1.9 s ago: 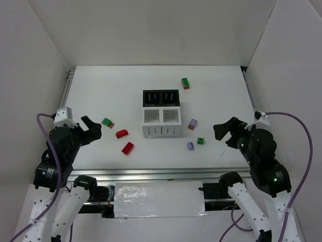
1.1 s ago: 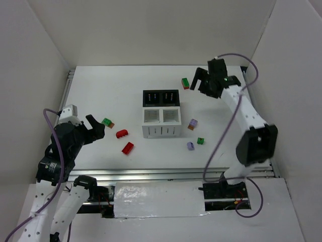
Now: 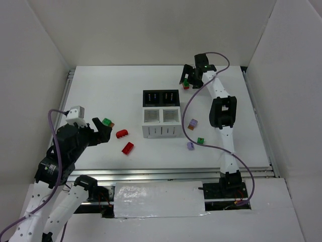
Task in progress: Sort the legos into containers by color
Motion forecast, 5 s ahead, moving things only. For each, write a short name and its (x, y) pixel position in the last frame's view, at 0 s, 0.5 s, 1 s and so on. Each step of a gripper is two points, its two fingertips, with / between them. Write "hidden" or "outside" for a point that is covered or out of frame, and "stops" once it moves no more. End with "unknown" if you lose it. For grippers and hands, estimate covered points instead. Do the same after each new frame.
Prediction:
long green lego plate: (185, 82) (185, 82) (184, 83) (184, 84) hidden (198, 94) (174, 126) (163, 133) (159, 134) (160, 136) (160, 137)
long red lego brick: (186, 85) (186, 85) (184, 85) (184, 86) (211, 86) (195, 95) (169, 128) (159, 136) (155, 137) stops
robot's left gripper: (94, 130)/(111, 127) (95, 132)/(112, 130) (100, 132)/(117, 130) (99, 132)/(116, 130) (99, 132)/(116, 130) (113, 123)/(126, 125) (146, 124)/(149, 131) (156, 131)/(159, 138) stops
robot's right gripper: (180, 83)/(193, 87) (180, 80)/(191, 85) (180, 83)/(187, 87) (182, 84)/(187, 87) (208, 85)/(213, 89) (199, 96)/(203, 96) (174, 135)/(173, 132) (165, 140)/(163, 136) (161, 142)/(159, 136) (163, 138)/(163, 129) (158, 140)/(158, 135)

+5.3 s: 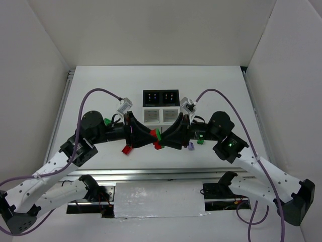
long green lego plate: (159, 138) (173, 129) (188, 121) (190, 122) (180, 115) (172, 112) (170, 120) stops
long red lego brick: (156, 140) (147, 129) (150, 112) (150, 117) (150, 122) stops
robot's left gripper: (154, 133)/(156, 138) (142, 123)/(147, 128) (144, 110)/(151, 111) (140, 104)/(153, 106) (136, 104)/(153, 106) (108, 112)/(126, 107) (104, 125)/(122, 121) (99, 128)/(118, 125) (95, 132)/(114, 129) stops
robot's right gripper: (158, 140)/(159, 135) (166, 132)/(167, 127) (188, 121)/(192, 120) (187, 123)/(192, 122) (177, 120)/(183, 119) (169, 111)/(175, 110) (163, 108)/(177, 107) (189, 128)/(206, 134) (197, 141)/(210, 147) (197, 139)/(203, 142) (189, 118)/(196, 119)

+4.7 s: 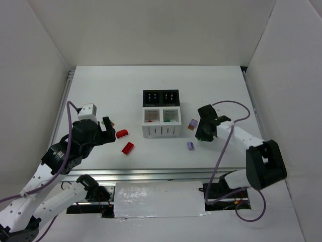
small green lego brick: (200, 139) hidden (168, 119) hidden (168, 119) stops
rounded red lego brick: (122, 134) (122, 134) (122, 134) (122, 134) (122, 134) (122, 134) (122, 134) (120, 132) hidden hidden (152, 119)
robot's left gripper: (96, 132)/(115, 130) (93, 133)/(112, 128) (90, 130)/(107, 121) (90, 127)/(105, 117) (111, 124)/(127, 118) (113, 133)/(129, 128) (115, 137)/(129, 132) (116, 135)/(128, 131) (134, 105)/(147, 103) (144, 114)/(157, 114) (141, 112)/(157, 111)
robot's right gripper: (198, 137)/(204, 139) (178, 113)/(185, 114) (165, 112)/(180, 113) (166, 117)/(184, 116) (173, 130)/(190, 129) (174, 138)/(190, 134) (173, 139)/(189, 136) (174, 139)/(190, 135) (182, 132)/(199, 130) stops

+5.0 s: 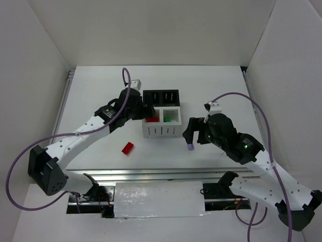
rectangular red lego brick: (128, 148) (128, 148) (128, 148) hidden (137, 120) (150, 113) (151, 117) stops
small purple lego brick: (190, 146) (190, 146) (190, 146) (190, 146) (190, 146) (190, 146) (190, 146) (190, 146) (189, 145) hidden (171, 95)
robot's left gripper: (137, 113)/(154, 111) (114, 146)/(131, 144) (116, 151)/(133, 150) (123, 149)/(130, 149) (127, 133)/(134, 133) (144, 116)/(151, 117) (138, 115)/(155, 116) (109, 117)/(128, 116) (101, 126)/(121, 126) (98, 128)/(118, 128) (91, 130)/(111, 128)
robot's right gripper: (183, 133)/(200, 131) (182, 136)/(198, 133) (181, 138)/(197, 134) (181, 138)/(197, 134) (182, 137)/(198, 134) (183, 136)/(200, 133) (182, 136)/(199, 135) (184, 146)/(201, 147) (186, 146)/(194, 146) (185, 134)/(192, 135) (169, 94)/(176, 95)

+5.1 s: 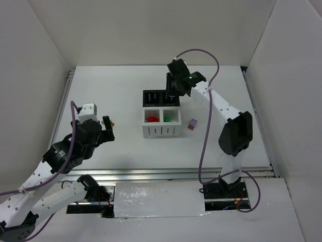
square purple lego brick: (193, 123) (193, 123) (193, 123) (193, 123) (193, 123) (187, 125) (179, 127) (173, 131) (166, 135) (171, 133) (185, 126)
orange-brown lego plate: (192, 126) (192, 126) (192, 126) (192, 126) (193, 126) (185, 126) (177, 126) (169, 130) (162, 134) (154, 126) (149, 97)
robot's left gripper: (91, 130)/(112, 128) (95, 130)/(115, 128) (94, 129)/(114, 128) (94, 130)/(114, 128) (94, 130)/(114, 128) (110, 129)/(127, 130) (158, 136)/(162, 148) (166, 136)/(168, 148) (165, 138)/(166, 143) (157, 135)/(158, 142) (147, 97)/(154, 98)
robot's right gripper: (168, 93)/(175, 93) (165, 94)/(179, 94) (192, 107)/(208, 111) (191, 116)/(202, 120) (192, 121)/(197, 123) (195, 110)/(201, 113) (172, 128)/(175, 125) (164, 134)/(164, 130) (161, 135)/(161, 130) (167, 132)/(168, 127) (182, 120)/(186, 118)

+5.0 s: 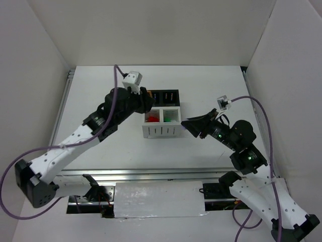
square purple lego brick: (184, 126) (190, 127) (188, 128) (180, 109) (172, 97) (171, 101) stops
orange-brown lego plate: (149, 97) hidden hidden (151, 104) stops
green lego brick with orange-brown plate: hidden (108, 123) (108, 123) (108, 123) (108, 123) (108, 123) (108, 123) (108, 123) (112, 118) (149, 126) (155, 135)
robot's left gripper: (147, 98)/(155, 99) (147, 89)/(154, 89) (146, 88)/(159, 89) (131, 89)/(148, 87) (82, 105)/(98, 94) (84, 110)/(99, 99) (96, 125)/(108, 114) (102, 125)/(109, 118) (106, 118)/(111, 113) (149, 123)/(150, 128) (155, 129)/(154, 135)
robot's right gripper: (181, 120)/(185, 118) (187, 124)/(192, 122) (185, 123)/(189, 122) (179, 107)/(185, 108) (169, 89)/(175, 90) (163, 87)/(179, 88) (169, 98)/(186, 98) (169, 113)/(186, 112) (164, 120)/(179, 118) (157, 130)/(161, 122) (158, 135)/(159, 126)

